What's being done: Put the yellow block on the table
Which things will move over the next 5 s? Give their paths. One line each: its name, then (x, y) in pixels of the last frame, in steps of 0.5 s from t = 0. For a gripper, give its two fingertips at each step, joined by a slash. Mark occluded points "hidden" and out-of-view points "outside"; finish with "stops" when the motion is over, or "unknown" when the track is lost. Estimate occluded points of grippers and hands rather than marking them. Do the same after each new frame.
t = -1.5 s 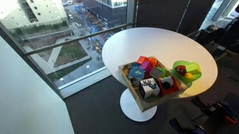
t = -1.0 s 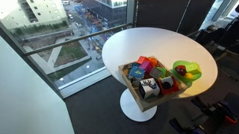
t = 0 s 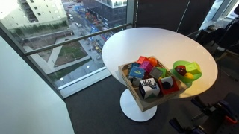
yellow block: (193, 68) (193, 68) (193, 68) (193, 68) (193, 68) (193, 68) (193, 68) (193, 69) (193, 66) (193, 62) (193, 61)
gripper: (227, 48)/(216, 57) (223, 51)/(212, 58) (211, 55)/(200, 62) (208, 58)/(198, 65) (207, 58)/(197, 65) (204, 57)/(196, 64) (198, 59)/(192, 67) (194, 62)/(189, 71) (192, 66)/(189, 71) (192, 60)/(189, 64) (192, 53)/(191, 54)

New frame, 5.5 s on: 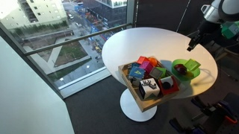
yellow block: (192, 65) (192, 65) (192, 65) (192, 65) (192, 65) (192, 65) (192, 65) (192, 65) (193, 66) (192, 65) (192, 59)
gripper: (191, 49)/(189, 51) (195, 49)/(188, 53) (196, 49)/(188, 53) (197, 50)/(189, 56) (199, 54)/(190, 60) (199, 57)/(190, 62) (200, 59)/(191, 65) (200, 60)/(191, 66) (198, 62)/(191, 67) (196, 62)/(191, 65) (197, 56)/(192, 59)

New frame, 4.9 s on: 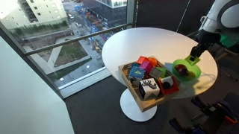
yellow block: (192, 60) (191, 52) (186, 50) (181, 52) (175, 55) (169, 58) (164, 61) stops
gripper: (197, 57)/(192, 60) (197, 49)/(191, 52) (192, 47)/(186, 49) (183, 49)/(177, 51) (175, 54)/(169, 55) (176, 54)/(168, 56) (179, 52)/(169, 54) (188, 50)/(177, 54) (202, 46)/(191, 51) (215, 41)/(203, 47) (224, 37)/(211, 43)

